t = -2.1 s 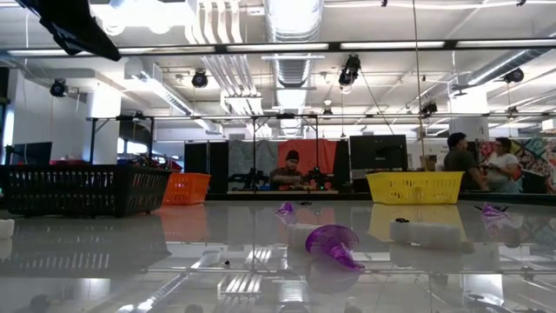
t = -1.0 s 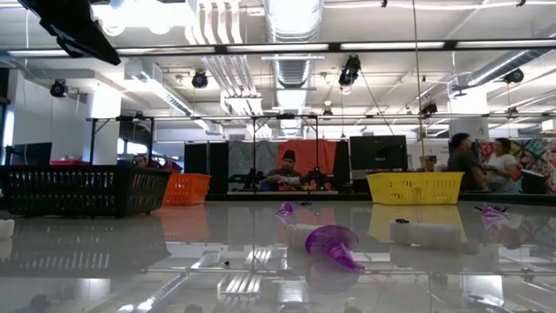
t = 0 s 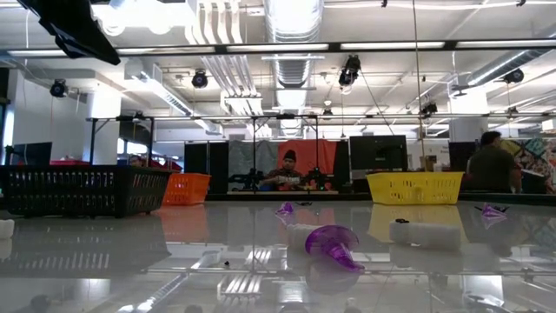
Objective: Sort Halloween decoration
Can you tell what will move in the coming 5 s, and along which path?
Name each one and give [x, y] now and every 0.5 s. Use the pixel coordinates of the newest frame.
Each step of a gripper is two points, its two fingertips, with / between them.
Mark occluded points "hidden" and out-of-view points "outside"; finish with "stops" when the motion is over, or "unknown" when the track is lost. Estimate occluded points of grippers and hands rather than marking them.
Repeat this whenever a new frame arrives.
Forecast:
white plastic fangs: hidden hidden [464, 117] [436, 132] [427, 137] hidden hidden hidden hidden hidden hidden
robot's left gripper: [118, 64]/[117, 61] [119, 64]/[117, 61] [124, 64]/[124, 62] [128, 64]/[128, 63] [130, 67]/[130, 66] [133, 73]/[133, 72] [137, 66]/[139, 65] [131, 72]/[132, 71] [129, 77]/[130, 75] [128, 81]/[128, 79] [125, 83]/[125, 81]
robot's right gripper: outside [523, 97]/[523, 98] [467, 115]/[468, 115] [435, 132]/[436, 132] [428, 141]/[428, 141] [423, 147]/[425, 146] [420, 148]/[428, 147] [406, 139]/[414, 139] [355, 101]/[364, 105] [304, 125]/[314, 132] [275, 164]/[287, 170]

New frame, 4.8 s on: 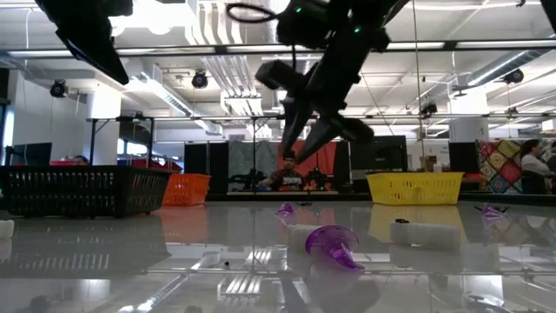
small purple spider toy: [285, 209] [285, 209] [285, 209] [285, 209] [286, 208] [234, 154] [206, 133] hidden hidden hidden hidden
robot's right gripper: [286, 155]/[297, 161] [282, 176]/[294, 182] [287, 198]/[300, 203] [290, 212]/[297, 215] [290, 211]/[290, 211] [233, 157]/[233, 157] [204, 135]/[204, 135] [185, 149]/[185, 149] [188, 154]/[188, 155] [200, 161]/[207, 165] [260, 139]/[267, 143]

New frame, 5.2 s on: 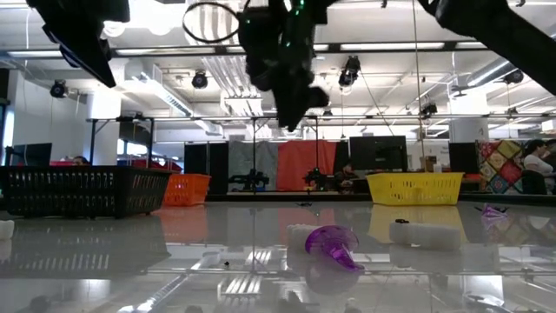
white plastic fangs: [425, 235] [425, 235] [425, 235] [425, 235] [424, 236] [402, 213] [396, 185] [409, 166] [420, 150] hidden hidden
robot's left gripper: [112, 85]/[111, 81] [105, 94]/[101, 90] [106, 97]/[101, 94] [106, 97]/[101, 94] [106, 97]/[101, 94] [105, 97]/[100, 94] stops
robot's right gripper: [286, 126]/[292, 130] [315, 91]/[319, 98] [355, 69]/[362, 79] [415, 128]/[420, 139] [465, 209]/[470, 214] [463, 208]/[464, 208] [402, 126]/[403, 126] [407, 130]/[407, 130] [428, 155]/[428, 155] [419, 165]/[420, 165] [412, 164]/[417, 162]

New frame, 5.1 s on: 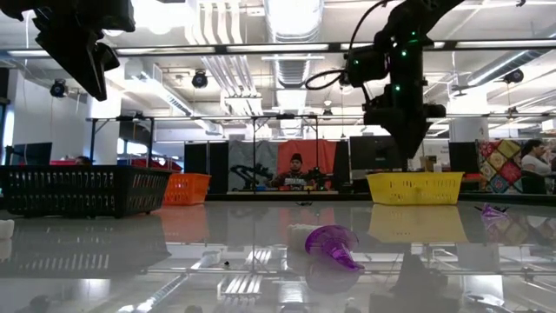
robot's left gripper: [101, 99]/[97, 96] [119, 91]/[116, 86] [115, 93]/[113, 89] [106, 98]/[103, 94] [104, 99]/[100, 96] [102, 100]/[98, 96] stops
robot's right gripper: [408, 161]/[414, 160] [390, 141]/[396, 141] [408, 122]/[413, 123] [449, 90]/[456, 91] [532, 70]/[547, 69] outside outside outside outside outside outside

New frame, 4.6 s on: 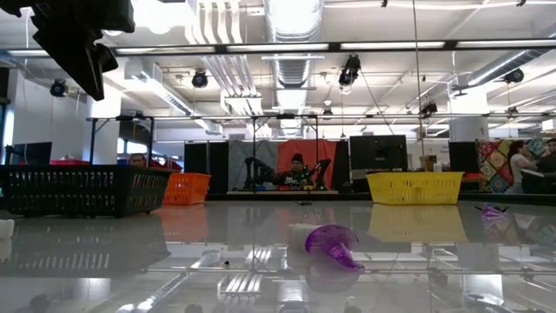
robot's left gripper: [99, 99]/[94, 96] [98, 99]/[94, 96] [94, 101]/[89, 98] [92, 102]/[88, 99] [99, 103]/[95, 100] [95, 104]/[91, 102] [105, 105]/[103, 104] [104, 108]/[104, 107] [95, 106]/[94, 105] stops
robot's right gripper: outside outside outside outside [512, 119]/[512, 119] [352, 109]/[352, 109] [283, 117]/[283, 117] [254, 121]/[255, 121] [189, 108]/[189, 108] [122, 111]/[122, 111] [116, 121]/[120, 125]

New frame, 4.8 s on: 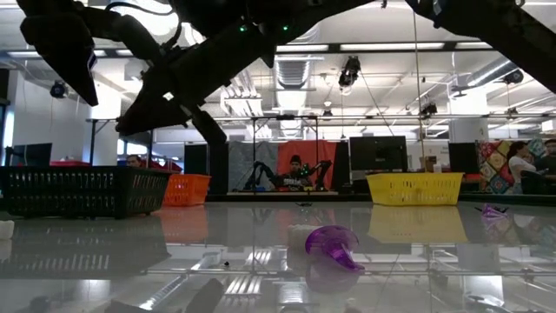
translucent purple spinning top: [334, 246] [334, 246] [334, 246] [334, 246] [334, 246] [283, 238] [205, 227] [202, 227] [201, 228] [211, 225] [223, 224]
robot's right gripper: [119, 123]/[119, 123] [116, 115]/[129, 127] [193, 83]/[211, 101] [248, 60]/[278, 86] [306, 95]/[344, 120] [358, 166]/[399, 192] [277, 114]/[323, 146] [196, 127]/[227, 145] [203, 158]/[234, 174] [190, 192]/[224, 208] [217, 227]/[232, 232]

